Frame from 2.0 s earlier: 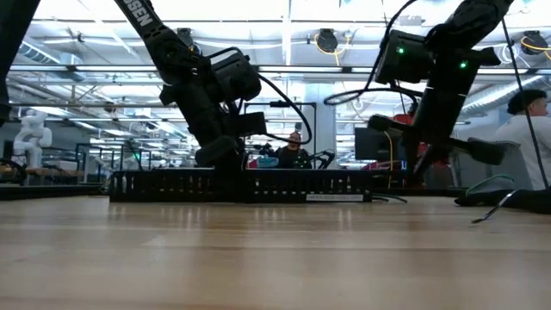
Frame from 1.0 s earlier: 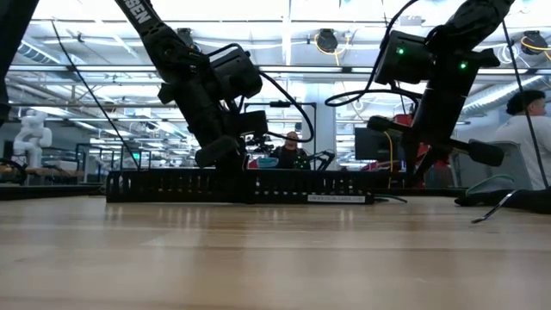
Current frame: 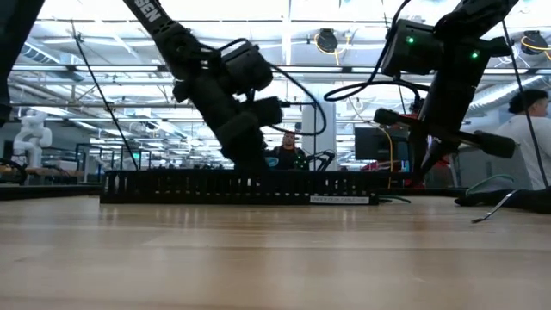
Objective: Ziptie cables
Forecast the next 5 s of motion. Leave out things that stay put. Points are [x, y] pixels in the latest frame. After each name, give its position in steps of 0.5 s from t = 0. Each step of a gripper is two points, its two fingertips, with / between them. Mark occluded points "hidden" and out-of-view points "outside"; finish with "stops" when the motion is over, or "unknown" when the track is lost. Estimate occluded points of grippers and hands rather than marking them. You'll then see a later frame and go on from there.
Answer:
long black zip tie: [106, 103] [106, 103] [107, 103] [98, 110] [105, 108] [92, 111] [73, 116] [65, 110] [65, 110] hidden hidden
robot's left gripper: [272, 190]/[273, 188] [226, 138]/[224, 123] [139, 144]/[138, 129] [133, 178]/[128, 173] [143, 162]/[136, 156] [132, 191]/[124, 193] [128, 203]/[115, 203] [127, 201]/[116, 202] [128, 201]/[118, 202] [129, 200]/[118, 202] [132, 200]/[121, 202]
robot's right gripper: [413, 180]/[413, 180] [424, 183]/[424, 183] [424, 183]/[424, 183] [418, 182]/[418, 182] [416, 181]/[416, 181] [414, 181]/[414, 181] [412, 180]/[412, 180] [412, 180]/[412, 180] [418, 181]/[418, 181] [388, 188]/[388, 188] [404, 193]/[404, 193]

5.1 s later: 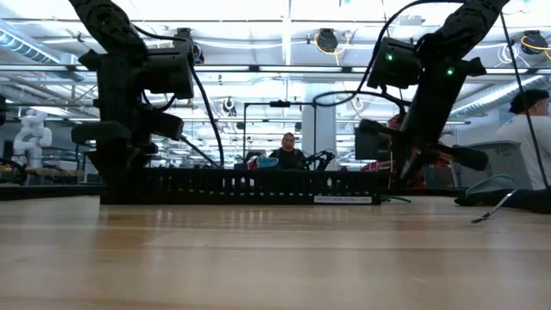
black perforated cable tray: [246, 187] [255, 187] [261, 185] [260, 185] [266, 185] [266, 187] [265, 187] [263, 187] [251, 187] [241, 187] [241, 187]
green and black cable bundle: [269, 195] [282, 195] [288, 194] [288, 194] [295, 194] [296, 195] [296, 195] [293, 195] [284, 195] [276, 195] [276, 195]
robot's left gripper: [133, 200]/[122, 202] [145, 198]/[132, 201] [154, 196]/[143, 199] [160, 187]/[150, 188] [158, 188]/[143, 180] [181, 133]/[177, 125] [119, 167]/[118, 164] [126, 155]/[125, 150] [109, 132]/[105, 127] [67, 153]/[59, 156] [77, 180]/[71, 192]
robot's right gripper: [397, 191]/[397, 191] [403, 194]/[403, 194] [382, 185]/[382, 185] [388, 186]/[388, 186] [388, 187]/[388, 187] [448, 200]/[448, 200] [452, 211]/[452, 211] [450, 213]/[450, 213] [398, 205]/[398, 205] [397, 208]/[397, 208] [393, 207]/[393, 207]

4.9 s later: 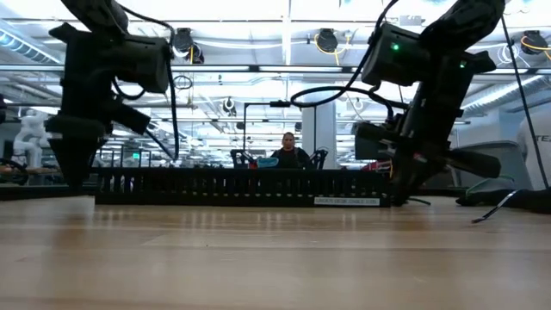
black perforated cable tray: [241, 187] [241, 187] [251, 187] stops
green and black cable bundle: [276, 195] [276, 195] [286, 195] stops
robot's left gripper: [81, 179]/[75, 188] [88, 149]/[84, 164] [104, 172]/[109, 185] [99, 169]/[107, 179] [118, 150]/[131, 142] [205, 18]/outside outside [160, 25]/outside [160, 52]/[137, 9] [154, 68]/[124, 32] [153, 68]/[122, 32]
robot's right gripper: [394, 207]/[394, 207] [391, 206]/[391, 206] [391, 206]/[391, 206] [394, 206]/[394, 206] [414, 208]/[414, 209] [366, 66]/[366, 66] outside outside outside [396, 30]/[393, 34] [395, 125]/[394, 125]

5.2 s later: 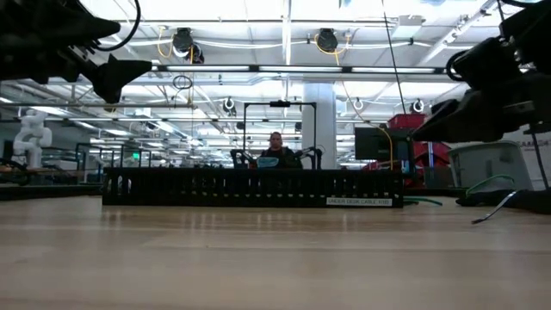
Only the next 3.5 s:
robot's left gripper: [153, 69]/[122, 32] [148, 63]/[116, 25] [141, 81]/[108, 47] [142, 82]/[112, 49] stops
robot's right gripper: [409, 138]/[407, 138] [428, 65]/[427, 67] [437, 21]/[436, 24] stops

